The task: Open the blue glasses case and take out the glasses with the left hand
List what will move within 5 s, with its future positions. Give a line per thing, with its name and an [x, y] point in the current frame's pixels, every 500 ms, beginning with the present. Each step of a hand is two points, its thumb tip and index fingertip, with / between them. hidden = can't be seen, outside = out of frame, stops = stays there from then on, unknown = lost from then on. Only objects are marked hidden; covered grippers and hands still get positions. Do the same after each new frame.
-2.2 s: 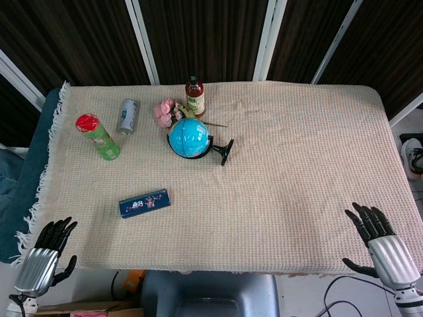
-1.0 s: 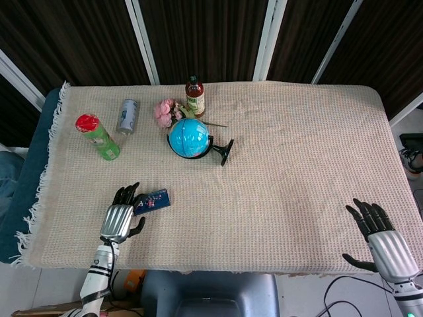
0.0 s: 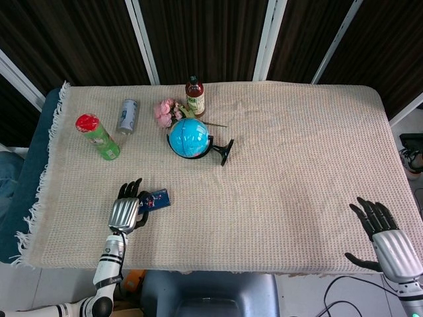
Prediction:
blue glasses case: [145, 203] [145, 204] [144, 203] [144, 197] [144, 194] [144, 194] [141, 200] [139, 215] [143, 225] [149, 228] [149, 228]
thin-framed glasses: hidden hidden hidden [143, 204] [143, 204] [143, 204] [143, 208] [147, 217] [152, 222] [157, 223] [157, 223]
left hand: [147, 211]/[152, 200] [146, 210]/[150, 200] [144, 207]/[147, 197] [135, 193]/[138, 180] [127, 196]/[131, 184] [120, 211]/[127, 202] [121, 225]/[129, 217] [136, 243]/[145, 234] [152, 249]/[163, 238] [167, 245]/[179, 232] [162, 243]/[174, 231]
right hand: [345, 254]/[350, 204] [346, 253]/[351, 204] [347, 253]/[351, 204] [348, 251]/[354, 202] [346, 251]/[351, 202] [344, 252]/[349, 203] [344, 252]/[349, 203] [344, 253]/[350, 203] [347, 253]/[354, 203] [351, 254]/[360, 203] [352, 253]/[362, 202]

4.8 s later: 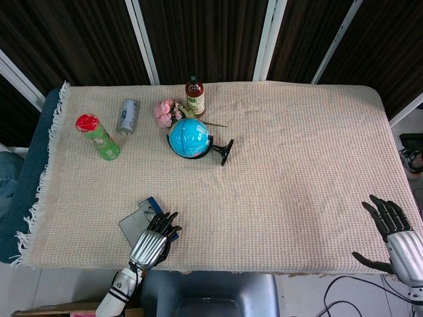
blue glasses case: [149, 228] [149, 228] [149, 228] [158, 232] [164, 232] [167, 229] stops
thin-framed glasses: [157, 223] [157, 223] [157, 224] [163, 223] [166, 218] stops
left hand: [169, 242]/[182, 228] [151, 246]/[163, 235] [155, 252]/[166, 244] [169, 244]/[180, 235] [176, 230]/[184, 220] [170, 220]/[176, 207] [161, 214]/[167, 196] [163, 214]/[168, 199] [164, 214]/[169, 203] [164, 214]/[168, 205] [164, 214]/[168, 207]

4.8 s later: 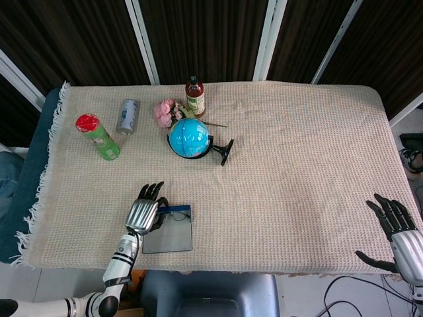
blue glasses case: [167, 229] [167, 230] [167, 229] [166, 227] [165, 224] [165, 219] [165, 215] [164, 214] [163, 213] [160, 209] [152, 200]
thin-framed glasses: [168, 216] [169, 217] [170, 217] [169, 215] [169, 211] [168, 208] [168, 206] [166, 206] [165, 219] [165, 238] [166, 238]
left hand: [164, 214]/[167, 206] [165, 215]/[169, 207] [166, 213]/[170, 206] [165, 210]/[169, 203] [164, 207]/[169, 201] [163, 203]/[168, 196] [163, 201]/[167, 193] [162, 199]/[166, 192] [161, 198]/[165, 191] [157, 195]/[161, 188] [149, 186]/[153, 178]

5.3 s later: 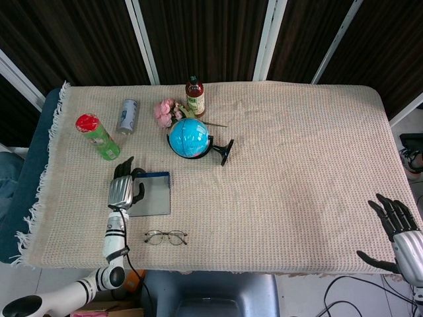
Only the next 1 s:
left hand: [141, 183]/[145, 173] [143, 199]/[143, 170] [80, 256]/[84, 223]
right hand: [357, 252]/[368, 201] [355, 252]/[365, 201] [343, 253]/[349, 203]

